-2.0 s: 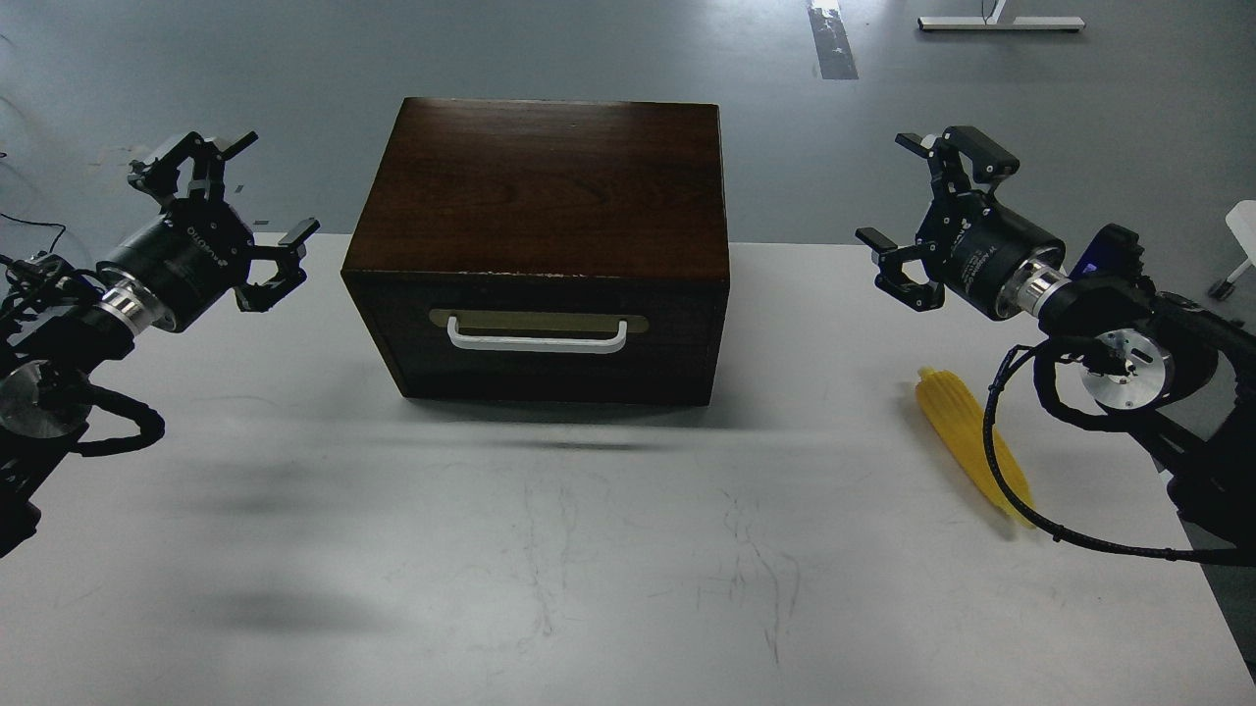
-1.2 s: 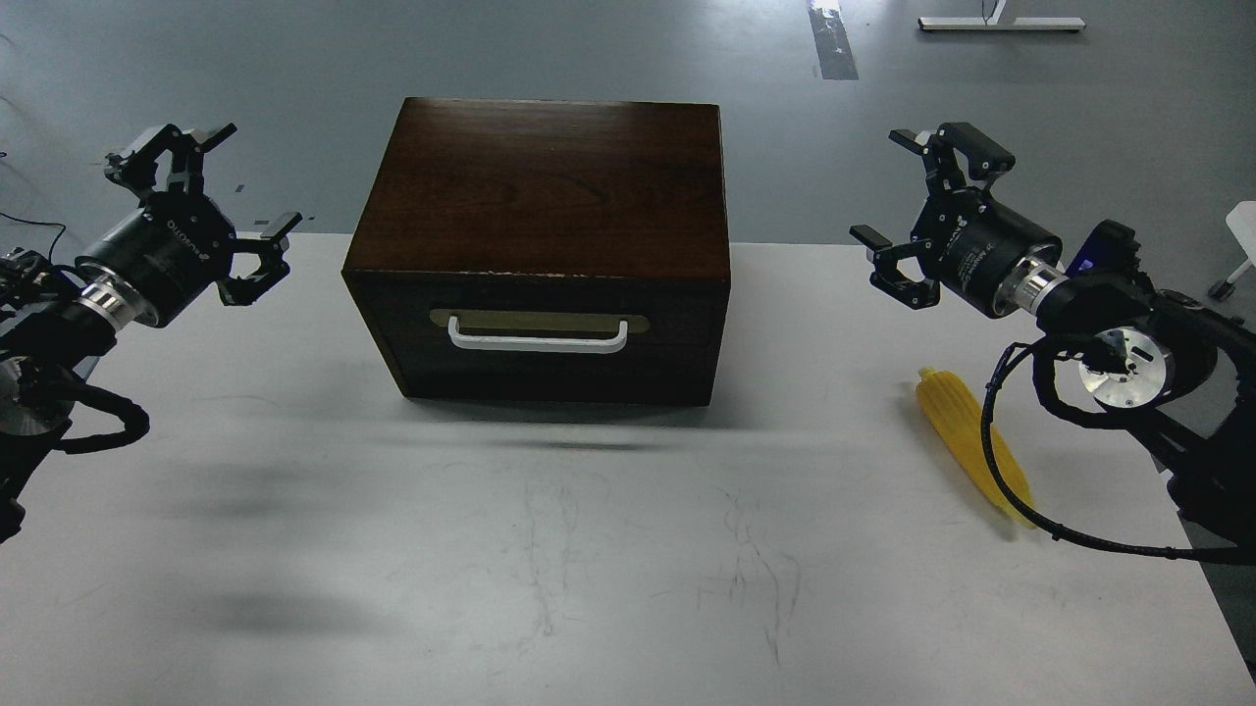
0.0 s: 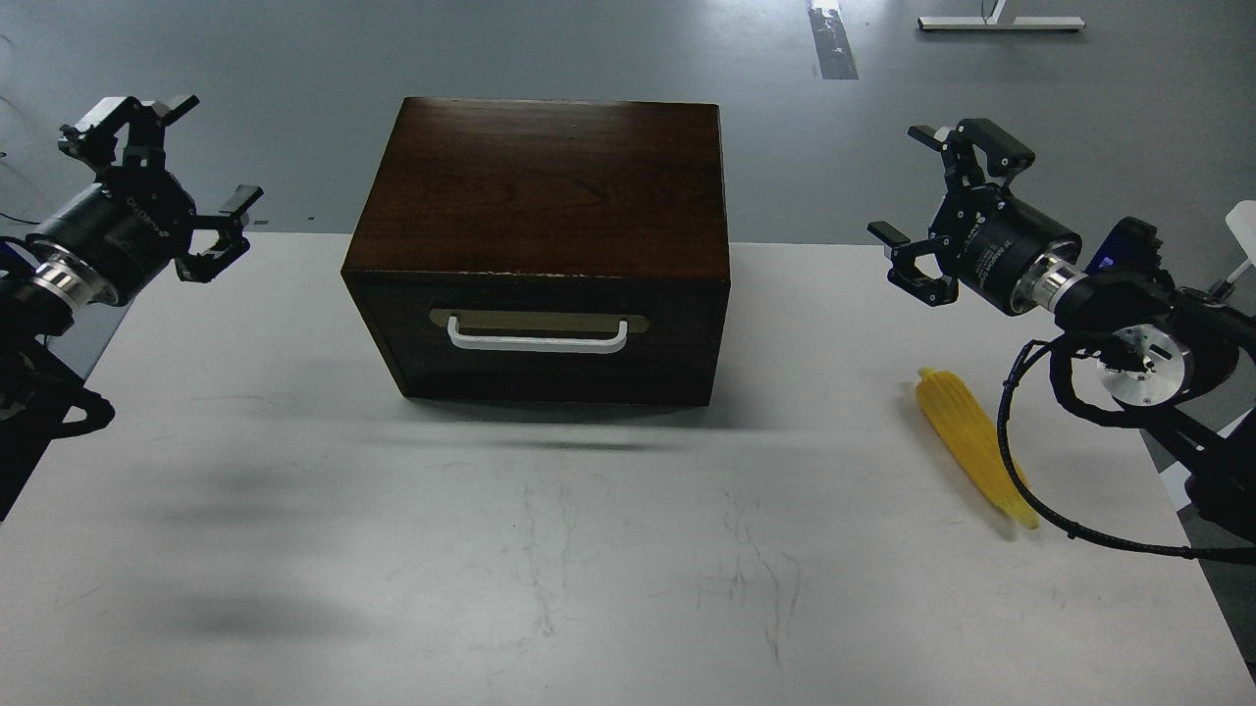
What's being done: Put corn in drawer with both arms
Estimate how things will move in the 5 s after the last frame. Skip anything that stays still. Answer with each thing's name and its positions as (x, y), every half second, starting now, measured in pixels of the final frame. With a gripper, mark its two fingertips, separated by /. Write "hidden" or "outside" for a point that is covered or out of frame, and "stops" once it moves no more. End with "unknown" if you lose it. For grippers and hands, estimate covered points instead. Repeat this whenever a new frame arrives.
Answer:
robot's left gripper: (182, 97)/(249, 181) outside outside (556, 253)/(529, 132) (609, 390)/(613, 279) (578, 407)/(580, 308) (583, 400)/(584, 304) (567, 343)/(552, 250) (582, 394)/(575, 295) (557, 402)/(544, 310) (557, 400)/(543, 310)
robot's right gripper: (916, 132)/(876, 220) (921, 137)/(882, 224) (943, 135)/(904, 223) (951, 143)/(912, 230) (953, 148)/(914, 233) (955, 149)/(916, 234) (960, 144)/(920, 229) stops

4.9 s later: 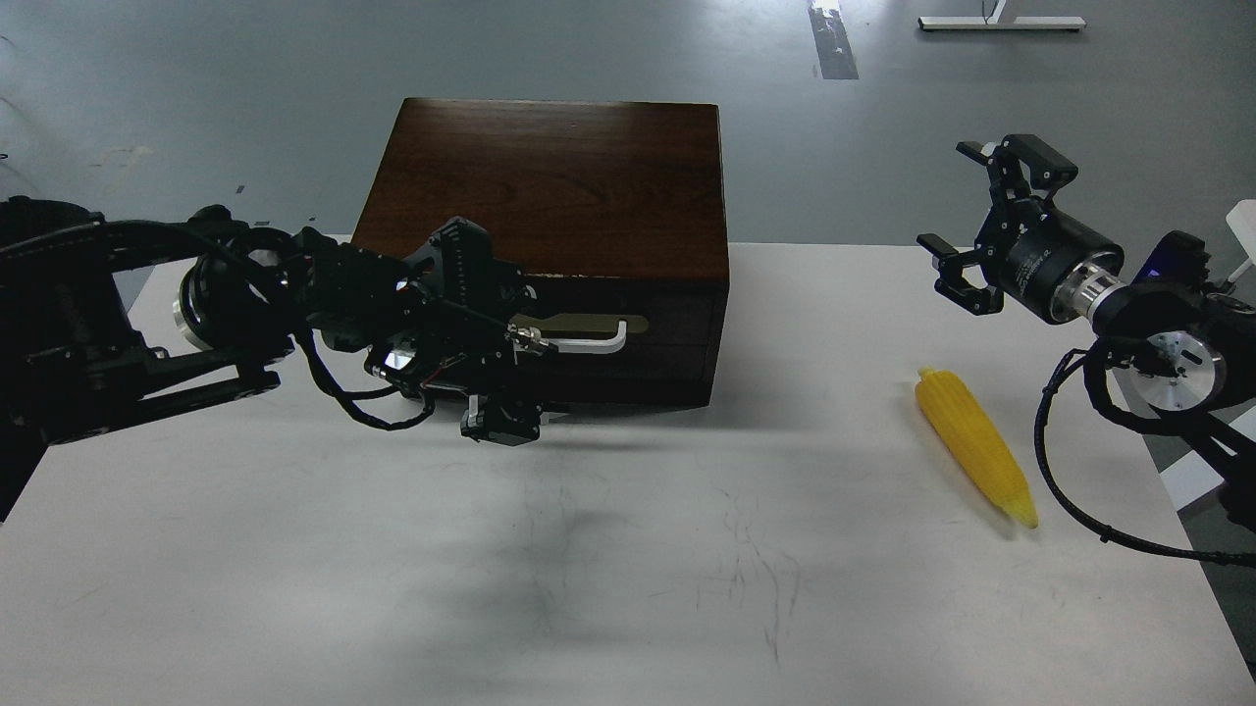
wooden drawer with white handle: (542, 310) (542, 310) (542, 310) (542, 311) (542, 316) (540, 327) (537, 336) (536, 341) (536, 341) (535, 349) (532, 360)
robot's left gripper: (553, 400)/(539, 309) (557, 414)/(543, 326) (558, 416)/(543, 329) (562, 419)/(549, 332) (569, 445)/(561, 357) (579, 472)/(578, 383) (581, 484)/(582, 391) (567, 493)/(569, 400) (569, 496)/(570, 404) (572, 505)/(575, 411) (561, 544)/(567, 447)
robot's right gripper: (964, 148)/(925, 232) (970, 148)/(930, 232) (969, 150)/(929, 234) (970, 148)/(930, 232) (975, 151)/(935, 235) (977, 152)/(937, 235) (978, 152)/(938, 235) (979, 149)/(939, 233) (981, 142)/(940, 226) stops

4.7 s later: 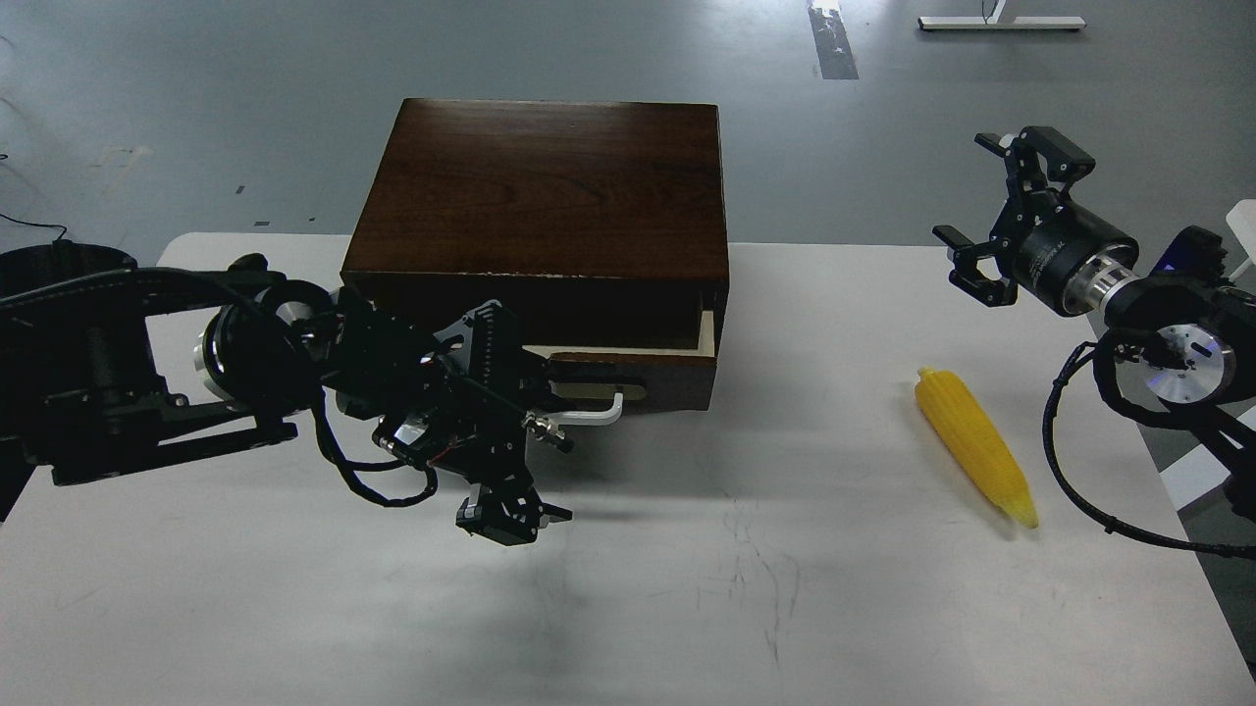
wooden drawer with white handle: (534, 355) (530, 365) (528, 370) stops
robot's left gripper: (570, 526)/(574, 431) (556, 553)/(563, 455) (549, 579)/(557, 479) (551, 600)/(561, 498) (558, 594)/(569, 490) (560, 578)/(570, 476) (565, 553)/(574, 450) (557, 477)/(563, 370) (590, 356)/(574, 241) outside outside
robot's right gripper: (983, 139)/(941, 224) (989, 141)/(947, 225) (994, 138)/(951, 222) (993, 139)/(951, 223) (995, 140)/(954, 223) (997, 141)/(956, 225) (999, 142)/(957, 226) (1004, 143)/(962, 227) (1001, 143)/(959, 226) (992, 136)/(950, 221) (959, 214)/(1002, 244)

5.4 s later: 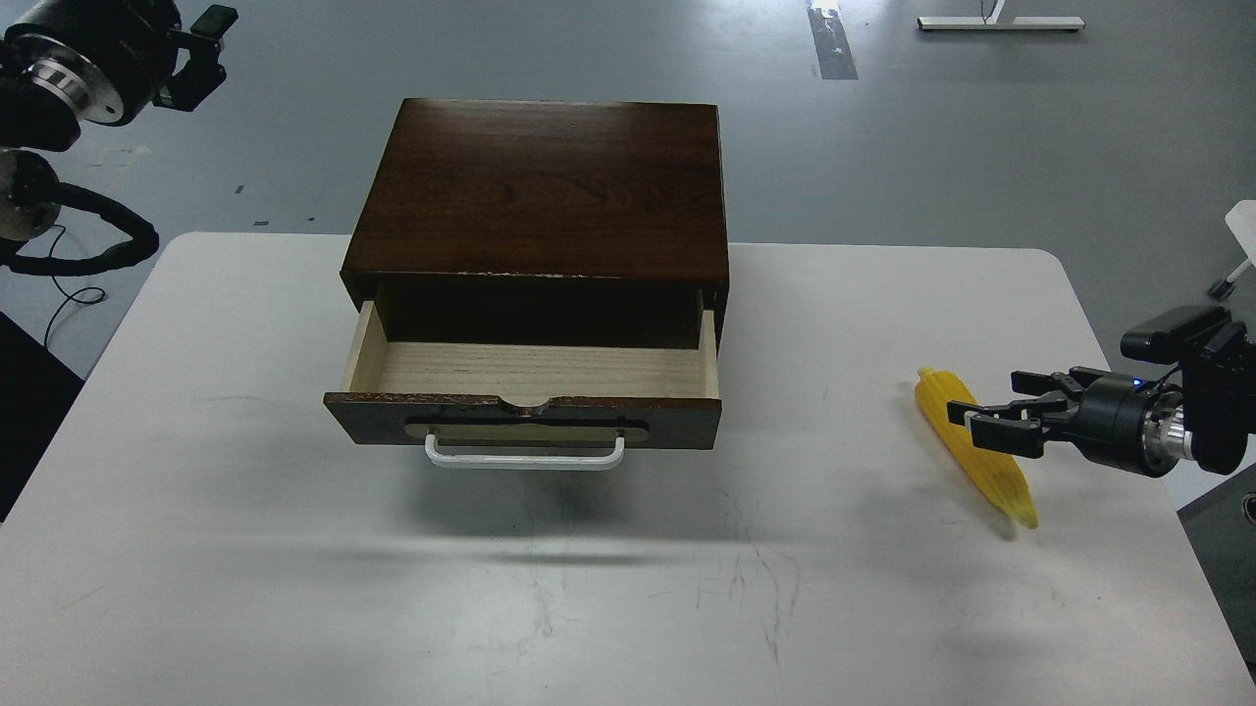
yellow corn cob: (973, 443) (973, 443) (973, 443) (925, 307) (873, 131) (730, 128) (621, 222) (568, 290) (559, 299) (580, 322) (570, 320)
robot's left gripper: outside outside outside outside/(166, 9) (121, 1)/(171, 95) (126, 20)/(175, 113) (115, 16)/(166, 109) (109, 23)/(159, 115) (105, 21)/(156, 114) stops
robot's right gripper: (952, 409)/(1010, 384) (973, 442)/(1029, 415) (958, 440)/(966, 435) (929, 349)/(935, 345) (878, 127)/(885, 121) (713, 142)/(716, 135) (613, 228)/(614, 223) (581, 326)/(581, 317) (564, 347)/(566, 280) (581, 347)/(586, 250) (558, 312)/(571, 215)

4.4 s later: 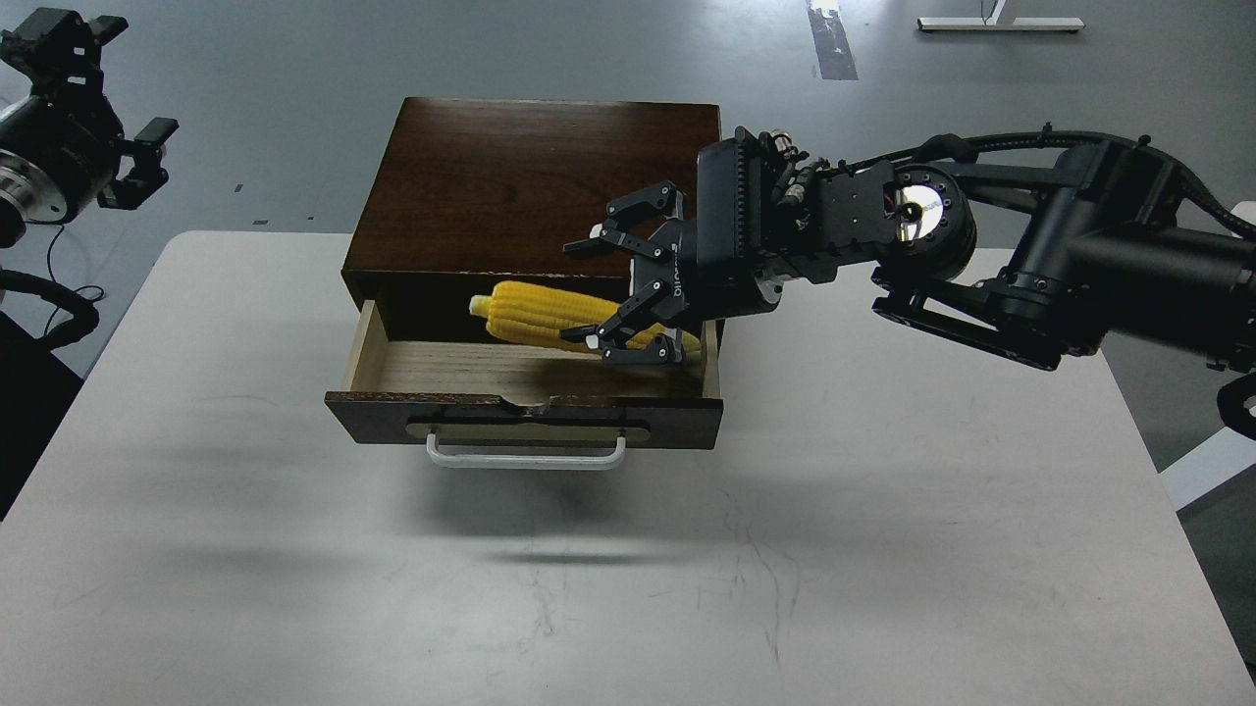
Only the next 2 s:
robot's left gripper: (101, 14)/(154, 107) (104, 13)/(157, 106) (108, 11)/(161, 105) (137, 5)/(193, 98) outside/(202, 87)
robot's right gripper: (581, 347)/(585, 252) (569, 327)/(578, 229) (584, 34)/(646, 6) outside outside/(938, 50)

